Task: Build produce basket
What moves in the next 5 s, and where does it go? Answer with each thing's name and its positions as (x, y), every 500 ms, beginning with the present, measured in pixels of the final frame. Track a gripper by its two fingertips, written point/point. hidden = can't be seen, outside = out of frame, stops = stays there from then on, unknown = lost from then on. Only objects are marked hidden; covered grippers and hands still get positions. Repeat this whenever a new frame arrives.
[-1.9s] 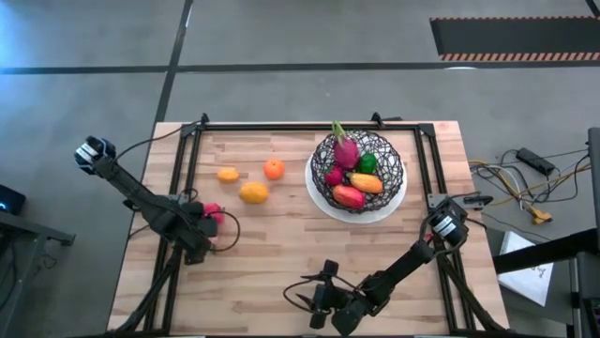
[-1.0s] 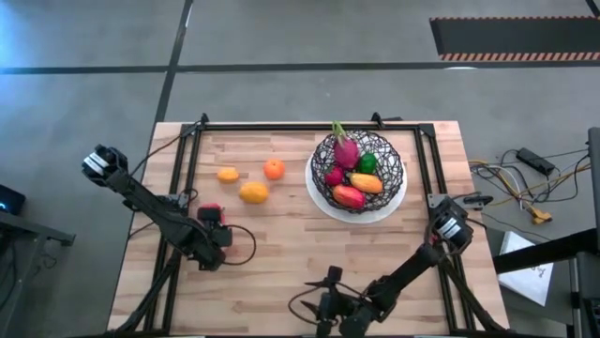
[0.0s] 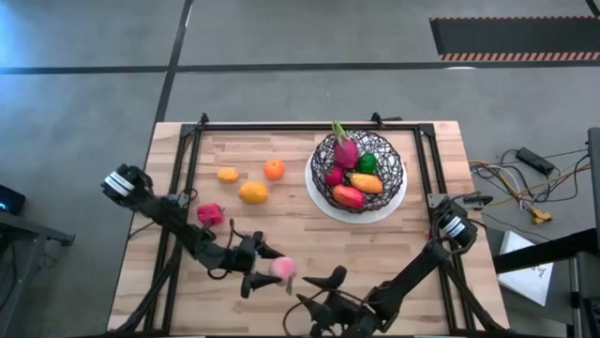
pink peach: (283, 269) (284, 270) (285, 270) (286, 268) (285, 260) (285, 261) (285, 261) (284, 263) (288, 261) (318, 227) hidden
robot's left gripper: (285, 258)/(282, 278) (287, 259)/(284, 279) (288, 259)/(284, 279) (287, 258)/(285, 280) (286, 250)/(286, 271) (286, 251)/(286, 271) (286, 251)/(286, 271) (286, 252)/(287, 272) (289, 249)/(288, 274) (283, 239)/(285, 265) (289, 248)/(292, 273)
robot's right gripper: (297, 292)/(303, 277) (293, 287)/(298, 275) (293, 278)/(293, 276) (300, 273)/(300, 273) (304, 274)/(304, 274) (296, 275)/(297, 270) (295, 268)/(296, 264) (292, 268)/(292, 266) (294, 269)/(294, 269) (321, 243)/(321, 243) (366, 173)/(366, 173)

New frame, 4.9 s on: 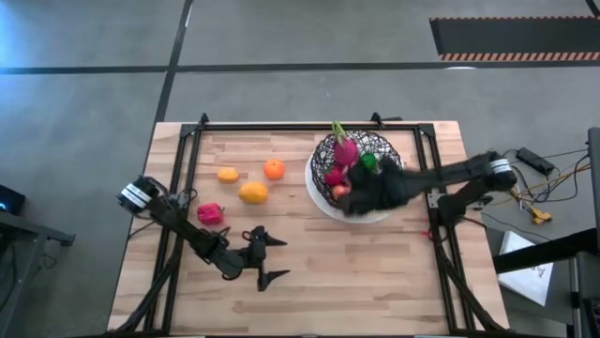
red bell pepper: (210, 214) (210, 214) (210, 214) (210, 214) hidden hidden hidden (215, 221) (278, 274) (299, 281) (299, 281)
robot's left gripper: (287, 245)/(290, 270) (292, 251)/(294, 276) (297, 257)/(298, 283) (276, 240)/(283, 267) (232, 214)/(239, 237) (203, 198)/(209, 220) (211, 200)/(211, 223) (221, 214)/(222, 230) (290, 269)/(286, 289) (308, 273)/(306, 293) (307, 272)/(305, 293)
robot's right gripper: (356, 177)/(356, 177) (384, 174)/(384, 174) (384, 170)/(387, 168) (367, 171)/(375, 165) (339, 250)/(343, 240) (327, 277)/(330, 268) (328, 282)/(330, 273) (336, 296)/(338, 286) (327, 296)/(329, 287) (304, 276)/(306, 268) (300, 281)/(302, 272)

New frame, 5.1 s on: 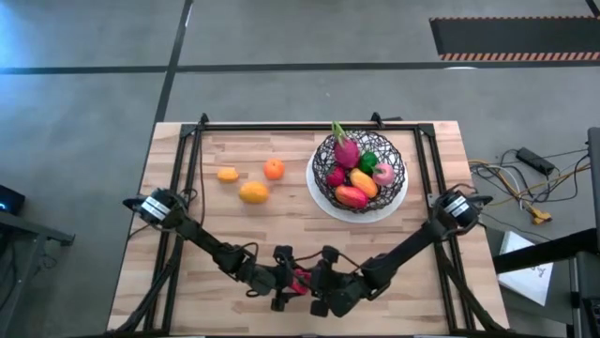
red bell pepper: (299, 281) (298, 282) (321, 248) (346, 210) (359, 176) (352, 178) stops
robot's left gripper: (307, 272)/(305, 292) (307, 274)/(303, 294) (305, 264)/(297, 288) (285, 244)/(286, 269) (287, 250)/(289, 275) (287, 250)/(289, 275) (288, 250)/(289, 275) (283, 245)/(285, 270) (253, 206)/(262, 228) (228, 173)/(243, 188) (223, 168)/(234, 184)
robot's right gripper: (299, 280)/(301, 271) (299, 279)/(299, 278) (307, 271)/(307, 271) (348, 206)/(348, 205) (363, 175)/(363, 175) (347, 173)/(347, 173) (349, 177)/(353, 175) (341, 179)/(350, 172) (328, 242)/(333, 233) (315, 279)/(318, 271) (309, 284)/(312, 277)

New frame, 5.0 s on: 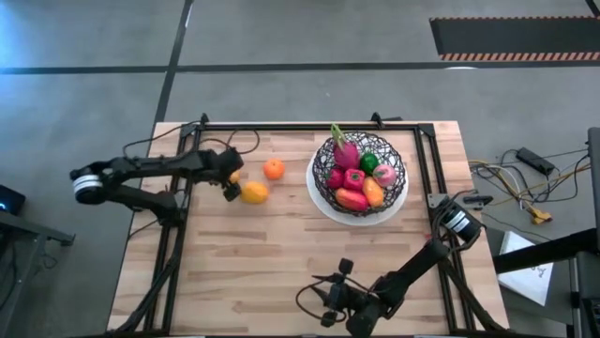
small yellow lemon: (228, 175) (230, 174) (248, 175) (283, 172) (321, 166) (332, 167) (326, 167) stops
robot's left gripper: (223, 168)/(234, 184) (224, 174)/(231, 184) (237, 170)/(243, 177) (299, 171)/(303, 179) (319, 162)/(327, 171) (323, 163)/(330, 173) (324, 155)/(334, 167) (286, 183)/(293, 204) (238, 199)/(246, 216) (250, 183)/(253, 201) (258, 186)/(258, 203)
robot's right gripper: (309, 284)/(312, 277) (309, 284)/(312, 277) (338, 294)/(341, 286) (348, 291)/(351, 283) (352, 298)/(355, 290) (360, 304)/(363, 296) (361, 304)/(364, 296) (361, 304)/(364, 296) (357, 299)/(360, 291) (348, 292)/(352, 285) (347, 296)/(350, 288)

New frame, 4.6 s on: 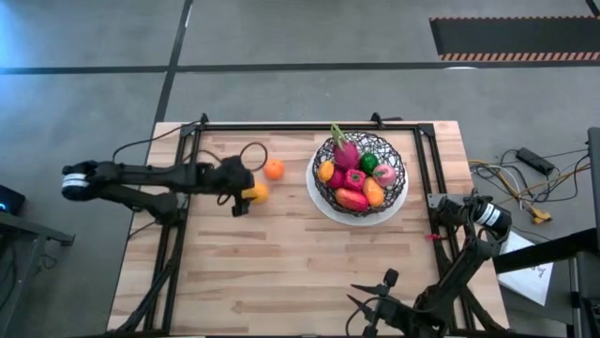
large yellow mango: (253, 192) (254, 201) (255, 211) (269, 233) (301, 276) (306, 280) (306, 282) (329, 265) (353, 237) hidden hidden
robot's left gripper: (252, 178)/(255, 195) (257, 187)/(258, 203) (246, 191)/(246, 206) (289, 229)/(286, 246) (311, 265)/(305, 285) (316, 269)/(310, 289) (315, 271)/(309, 292) (315, 264)/(306, 293) (286, 232)/(289, 260) (292, 243)/(296, 269) (292, 244)/(296, 270)
robot's right gripper: (348, 294)/(351, 286) (347, 296)/(350, 288) (347, 296)/(350, 288) (345, 301)/(348, 293) (319, 286)/(325, 274) (300, 292)/(312, 268) (298, 287)/(307, 268) (306, 289)/(315, 272) (348, 249)/(360, 236) (366, 195)/(376, 182) (373, 201)/(382, 185)

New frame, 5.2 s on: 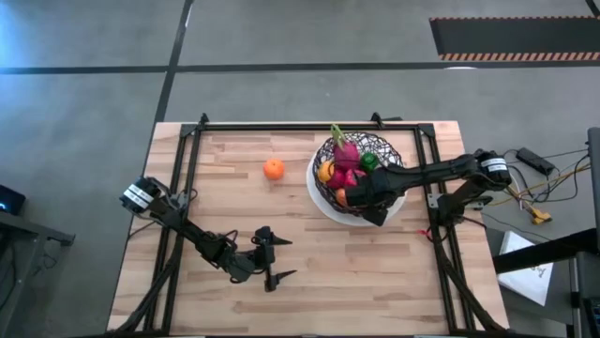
large yellow mango: hidden hidden (347, 191) (340, 188) (336, 191) stops
round orange: (274, 169) (274, 169) (274, 169) (274, 169) (274, 169) (274, 169) (274, 169) (274, 169) (275, 172) (276, 188) (282, 224)
robot's left gripper: (292, 244)/(296, 270) (292, 244)/(296, 270) (292, 244)/(296, 270) (293, 244)/(296, 270) (293, 243)/(297, 269) (278, 223)/(286, 248) (263, 177)/(274, 198) (270, 155)/(281, 173) (271, 163)/(281, 178) (275, 182)/(281, 195) (292, 220)/(293, 235)
robot's right gripper: (380, 205)/(389, 187) (384, 198)/(393, 184) (359, 199)/(365, 189) (352, 180)/(357, 174) (345, 180)/(346, 179) (345, 179)/(346, 178) (344, 242)/(345, 241) (345, 291)/(346, 289) (343, 296)/(344, 294) stops

